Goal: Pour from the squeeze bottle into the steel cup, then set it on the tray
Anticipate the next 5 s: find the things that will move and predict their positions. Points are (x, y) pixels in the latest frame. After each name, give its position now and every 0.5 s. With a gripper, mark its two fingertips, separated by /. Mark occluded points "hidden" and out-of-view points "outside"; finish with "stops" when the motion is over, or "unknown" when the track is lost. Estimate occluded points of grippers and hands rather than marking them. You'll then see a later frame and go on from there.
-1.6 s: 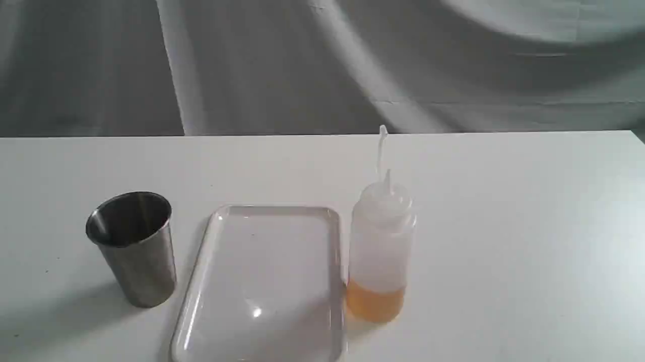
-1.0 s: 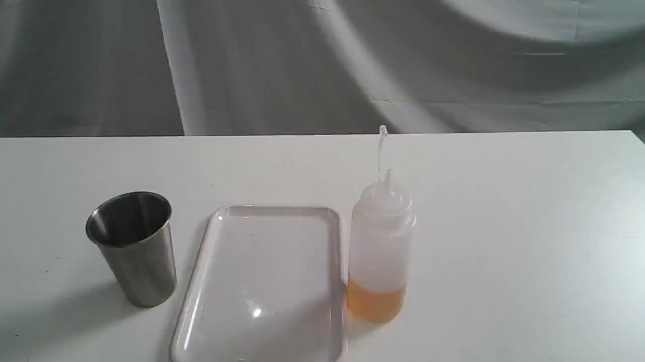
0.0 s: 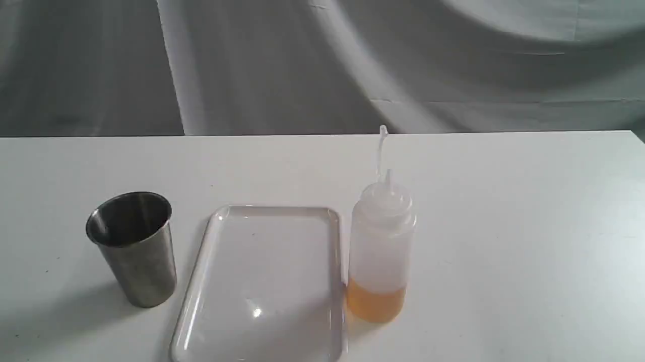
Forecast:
robot's right gripper: outside outside outside (496, 82)/(496, 82) (450, 234)/(450, 234) (423, 280)/(427, 278) (384, 313)/(448, 272) (377, 303)/(446, 265) (360, 285)/(427, 251) (341, 269)/(407, 239) (347, 266)/(404, 241)

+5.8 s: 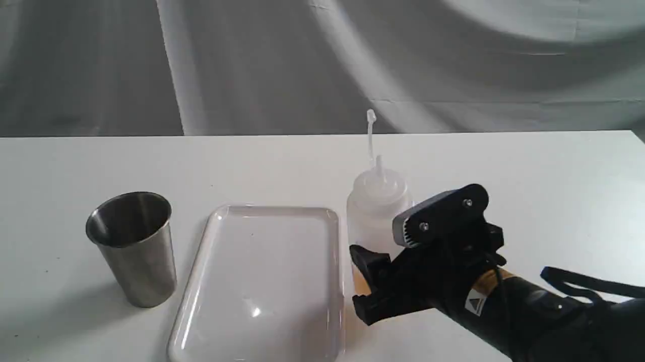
translucent squeeze bottle with amber liquid: (379, 238) (373, 194) (326, 81) (280, 128) (268, 142) (257, 155) (251, 157) (253, 150) (252, 156) (240, 147) (233, 138)
robot's right gripper: (358, 251)/(407, 225) (348, 211)/(399, 182) (303, 110)/(351, 68) (260, 153)/(286, 98) (237, 182)/(249, 125) (251, 184)/(256, 128) (254, 184)/(256, 128) (251, 179)/(251, 123) (252, 187)/(247, 132) (239, 174)/(233, 121) (234, 172)/(223, 120)

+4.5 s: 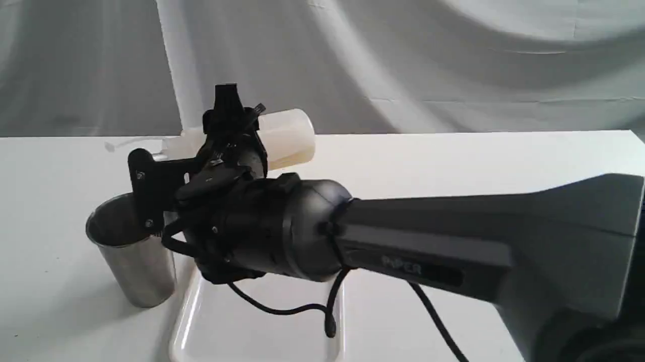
translucent squeeze bottle with amber liquid: (240, 147) (233, 138) (230, 129) (230, 122) (231, 119) (232, 119) (232, 119) (230, 119) (229, 120) (227, 121) (238, 140)
robot's right gripper: (239, 174)/(233, 121) (234, 172)/(223, 120) (234, 159)/(214, 109) (237, 149)/(209, 103) (240, 147)/(211, 102) (242, 146)/(210, 102) (242, 146)/(210, 102) (242, 146)/(208, 103) (238, 148)/(203, 105) (234, 150)/(210, 102) (234, 165)/(237, 113)

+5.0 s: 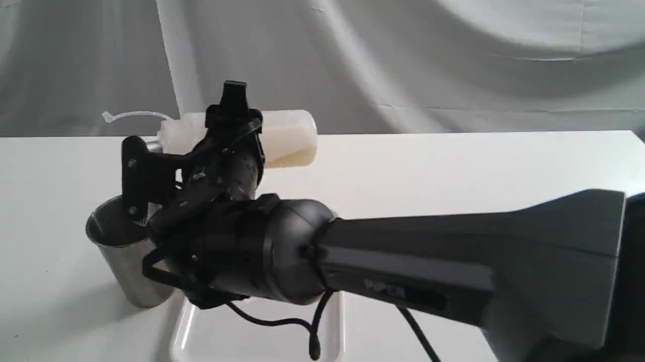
translucent squeeze bottle with amber liquid: (238, 140) (251, 125) (289, 113) (302, 122) (288, 131) (254, 120) (246, 176) (260, 213) (267, 221) (270, 223) (271, 223)
robot's right gripper: (234, 165)/(237, 113) (226, 146)/(260, 102) (278, 98)/(334, 69) (290, 141)/(344, 118) (267, 149)/(319, 120) (226, 133)/(276, 100) (225, 203)/(268, 171) (243, 230)/(285, 200) (249, 230)/(291, 202) (252, 234)/(294, 207) (253, 233)/(295, 207)

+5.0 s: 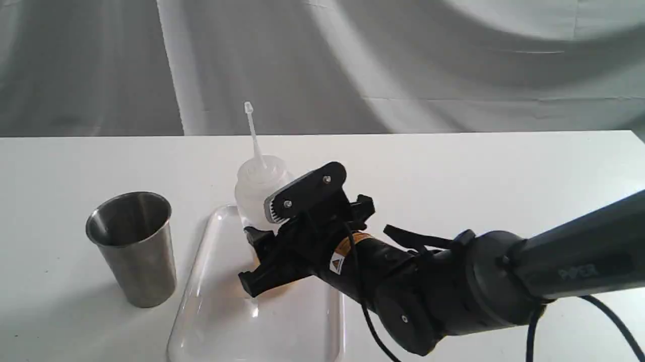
robot's right gripper: (253, 233)/(295, 207) (255, 236)/(298, 210) (249, 235)/(311, 201) (246, 227)/(313, 193) (246, 183)/(317, 147) (248, 74)/(337, 41) (332, 37)/outside (501, 112)/(501, 112) (529, 138)/(529, 138) (634, 243)/(634, 243) outside

